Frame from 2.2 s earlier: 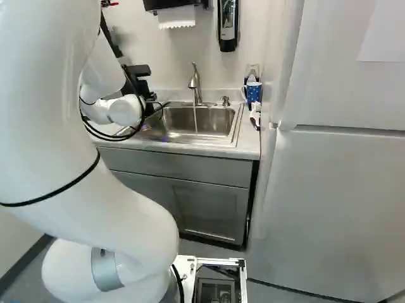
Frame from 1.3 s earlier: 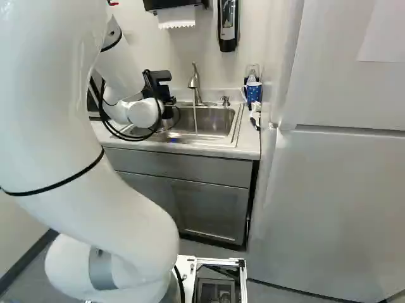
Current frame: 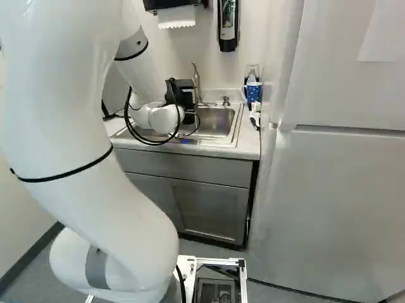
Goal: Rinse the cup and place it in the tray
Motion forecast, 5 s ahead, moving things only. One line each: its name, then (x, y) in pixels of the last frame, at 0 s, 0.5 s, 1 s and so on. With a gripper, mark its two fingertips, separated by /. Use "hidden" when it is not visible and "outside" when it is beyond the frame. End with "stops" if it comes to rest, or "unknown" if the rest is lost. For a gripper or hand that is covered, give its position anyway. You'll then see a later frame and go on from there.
dark cup: (186, 109) (192, 109) stops
black robot gripper: (178, 105)/(195, 105) (184, 105)/(201, 105) (187, 105)/(204, 105) stops

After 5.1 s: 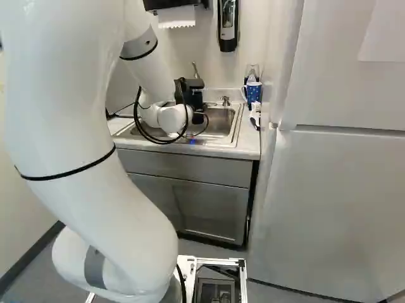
dark cup: (196, 109) (196, 109) (196, 109) (196, 109) (196, 109) (196, 109) (196, 109) (194, 109) (186, 108) (178, 107) (169, 107)
black robot gripper: (187, 105)/(204, 105) (187, 105)/(204, 105) (187, 105)/(204, 105) (187, 105)/(204, 105) (187, 105)/(204, 105) (187, 105)/(204, 105) (187, 105)/(204, 105) (186, 105)/(203, 105) (178, 105)/(195, 105) (169, 104)/(186, 104) (161, 104)/(178, 104)

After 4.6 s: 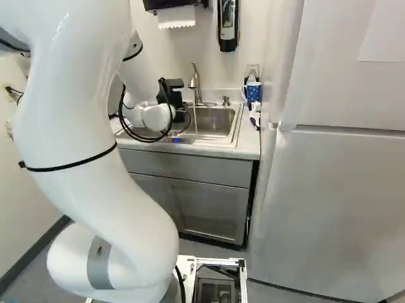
dark cup: (176, 107) (167, 106) (159, 102) (159, 101) (159, 100) (159, 100) stops
black robot gripper: (168, 104)/(185, 104) (159, 103)/(176, 103) (151, 98)/(168, 98) (151, 97)/(168, 99) (152, 95)/(168, 100) (153, 93)/(167, 102) (155, 92)/(166, 104) (158, 90)/(165, 106) (159, 90)/(163, 107) (162, 90)/(160, 107) (163, 91)/(159, 107)

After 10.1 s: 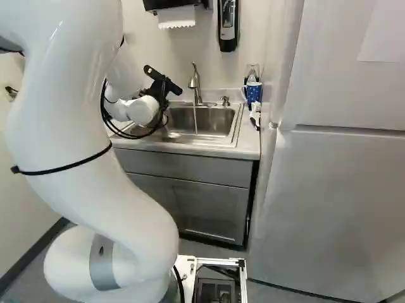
dark cup: (159, 99) (159, 100) (159, 100) (159, 100) (158, 98) (154, 95) (148, 92) (142, 92) (140, 94) (140, 95) (141, 97)
black robot gripper: (153, 93)/(167, 102) (152, 95)/(168, 100) (151, 96)/(168, 98) (151, 97)/(168, 97) (149, 95)/(167, 95) (146, 92)/(163, 92) (139, 89)/(156, 89) (134, 89)/(151, 89) (131, 91)/(149, 91) (132, 93)/(149, 93) (133, 95)/(150, 95)

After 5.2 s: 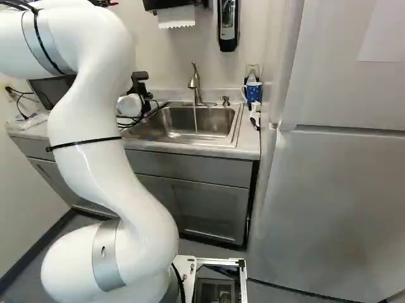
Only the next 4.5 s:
black robot gripper: (134, 95)/(151, 95) (134, 97)/(151, 97) (134, 97)/(151, 97) (133, 97)/(153, 97) (130, 95)/(156, 95) (128, 91)/(156, 91) (126, 85)/(155, 85) (125, 80)/(154, 80) (124, 76)/(153, 76) (123, 73)/(152, 73)

